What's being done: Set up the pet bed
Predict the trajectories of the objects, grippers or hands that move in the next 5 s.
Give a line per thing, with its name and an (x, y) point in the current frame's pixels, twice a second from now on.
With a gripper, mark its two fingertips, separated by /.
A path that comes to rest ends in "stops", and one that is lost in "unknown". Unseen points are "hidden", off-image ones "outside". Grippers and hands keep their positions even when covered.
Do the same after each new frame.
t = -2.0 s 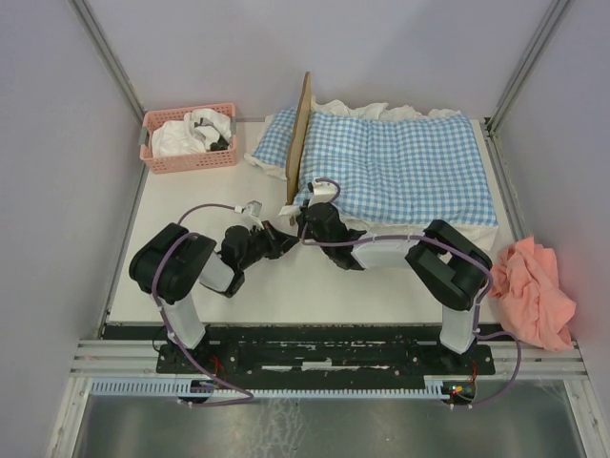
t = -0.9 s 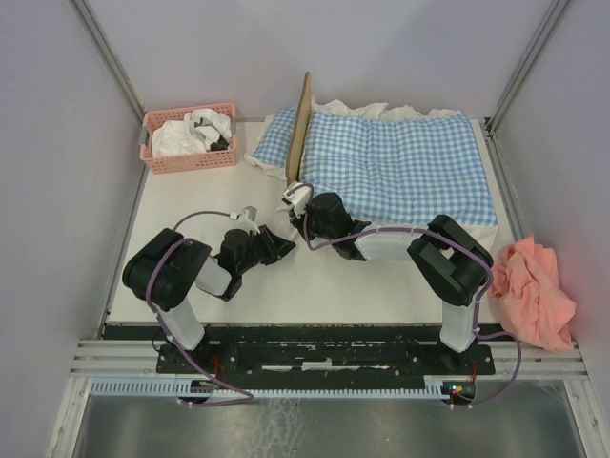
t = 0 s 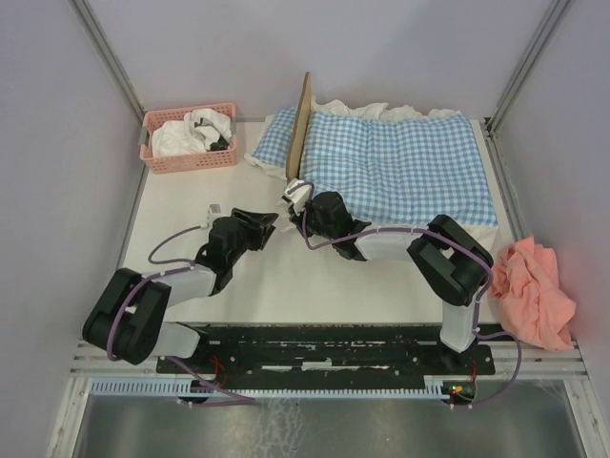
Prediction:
robot's left gripper: (274, 226)/(276, 215) (282, 220)/(283, 208) (285, 215)/(285, 215) (286, 208)/(286, 208) (288, 210)/(288, 210) (289, 211)/(289, 211) (289, 210)/(289, 210) (289, 208)/(289, 208) (283, 196)/(283, 196) (271, 187)/(271, 187) (260, 197)/(260, 197)
robot's right gripper: (291, 217)/(291, 217) (291, 218)/(291, 218) (292, 220)/(292, 220) (299, 238)/(301, 227) (295, 250)/(292, 238) (292, 241)/(289, 230) (290, 230)/(287, 224) (294, 238)/(294, 238) (296, 237)/(296, 237) (305, 231)/(305, 231) (311, 228)/(311, 228)

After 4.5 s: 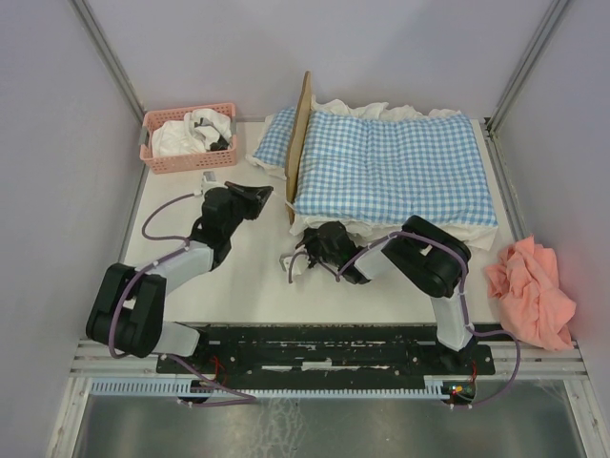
blue gingham mattress with white frill: (393, 172) (393, 172) (393, 172) (393, 172) (393, 172) (393, 172) (393, 172) (393, 172) (392, 175) (384, 198) (363, 214)
wooden pet bed frame: (383, 168) (383, 168) (383, 168) (383, 168) (383, 168) (383, 168) (383, 168) (383, 168) (382, 171) (374, 193) (354, 209)
robot's left gripper: (270, 187)/(270, 187) (259, 198)/(259, 198) (255, 204)/(255, 204) (255, 220)/(259, 215) (277, 222)/(284, 216) (282, 230)/(289, 225) (271, 202)/(283, 198) (278, 154)/(295, 153) (292, 157)/(292, 157) (281, 178)/(282, 178) (259, 192)/(260, 192)
robot's right gripper: (305, 231)/(305, 231) (311, 228)/(311, 228) (314, 228)/(314, 228) (306, 234)/(306, 234) (304, 236)/(304, 236) (305, 240)/(305, 236) (310, 247)/(319, 229) (337, 232)/(359, 222) (365, 231)/(397, 226) (388, 226)/(423, 225) (390, 231)/(424, 230)

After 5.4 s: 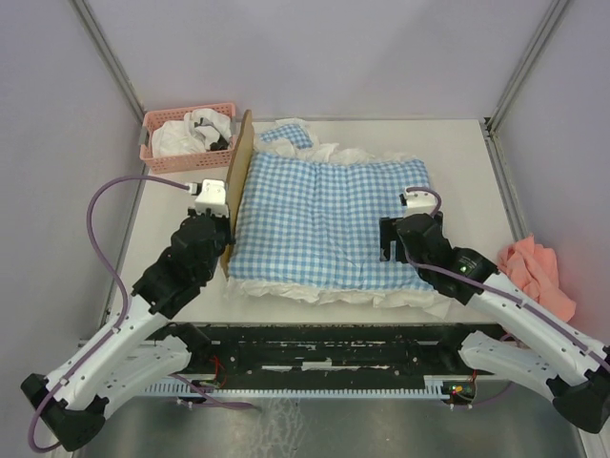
blue gingham mattress with white frill: (335, 226) (312, 215) (299, 208) (288, 210) stops
wooden pet bed frame: (326, 221) (304, 212) (288, 207) (277, 207) (273, 207) stops
small blue gingham pillow: (283, 146) (271, 150) stops
robot's left gripper: (222, 207)/(223, 207) (200, 214)/(201, 214) (184, 209)/(191, 208) (156, 185)/(180, 177) (245, 185)/(265, 194) (337, 228)/(351, 248) (374, 241)/(382, 263) (395, 257)/(395, 258) (383, 227)/(383, 227) (354, 196)/(354, 196) (366, 214)/(373, 228)
robot's right gripper: (384, 241)/(416, 237) (381, 225)/(412, 221) (380, 220)/(405, 220) (358, 230)/(377, 232) (366, 220)/(393, 219) (404, 212)/(434, 215) (410, 228)/(439, 233) (413, 226)/(441, 233) (410, 226)/(435, 230) (392, 231)/(405, 229) (400, 222)/(420, 222)

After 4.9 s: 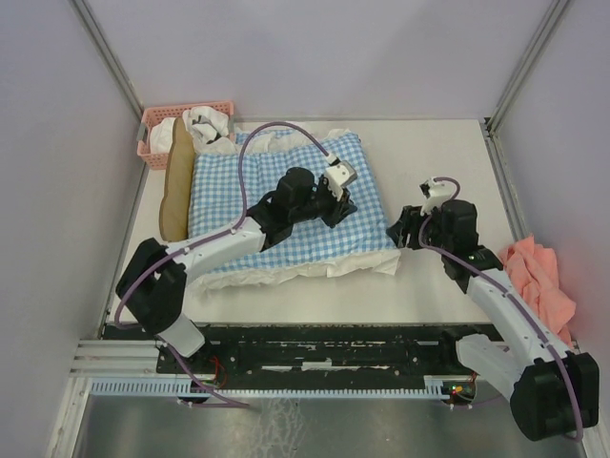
robot's left gripper: (355, 205)/(358, 209) (394, 244)/(401, 264) (386, 244)/(387, 247) (377, 222)/(377, 222) (359, 203)/(359, 203) (352, 199)/(352, 199) (349, 197)/(349, 197) (343, 197)/(343, 197) (344, 198)/(344, 198) stops
robot's right gripper: (388, 230)/(404, 227) (411, 209)/(432, 212) (405, 211)/(425, 214) (395, 223)/(412, 221) (368, 234)/(379, 229) (361, 230)/(373, 221) (367, 228)/(368, 228) (367, 227)/(367, 227) (364, 230)/(364, 230) (362, 230)/(362, 230) (333, 253)/(338, 251)

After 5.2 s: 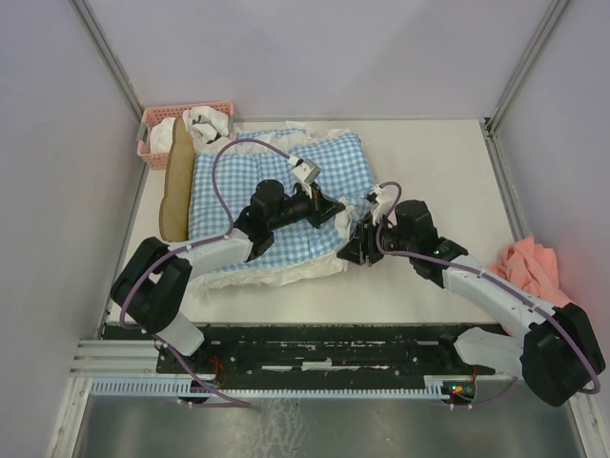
robot's left gripper: (344, 206)/(344, 206) (341, 205)/(341, 205) (339, 204)/(339, 204) (337, 202)/(337, 202) (334, 202)/(334, 202) (336, 202)/(336, 202) (338, 202)/(338, 202) (332, 199)/(332, 199) (334, 201)/(334, 201) (334, 201)/(334, 201) (329, 197)/(329, 197)
robot's right gripper: (338, 254)/(347, 249) (361, 244)/(373, 234) (357, 238)/(364, 231) (352, 220)/(352, 220) (348, 222)/(348, 222) (349, 235)/(349, 235) (351, 230)/(351, 230) (344, 231)/(344, 231) (359, 230)/(359, 230) (347, 233)/(347, 233) (344, 227)/(344, 227)

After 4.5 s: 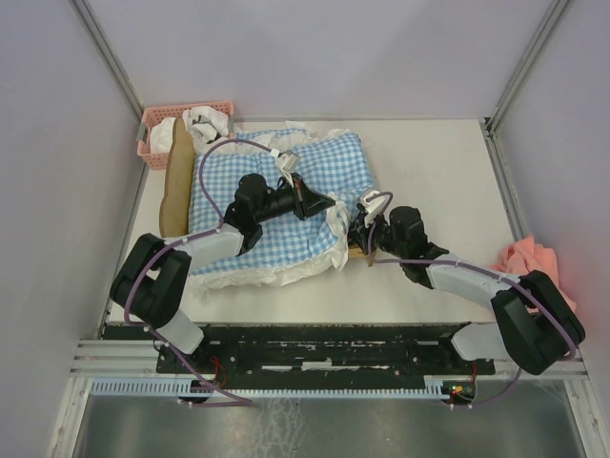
robot's left gripper: (334, 201)/(334, 201) (329, 197)/(329, 197) (329, 197)/(329, 197) (329, 197)/(329, 197) (329, 200)/(329, 200) (328, 201)/(328, 201) (328, 206)/(328, 206) (324, 206)/(324, 206) (323, 213)/(323, 213) stops

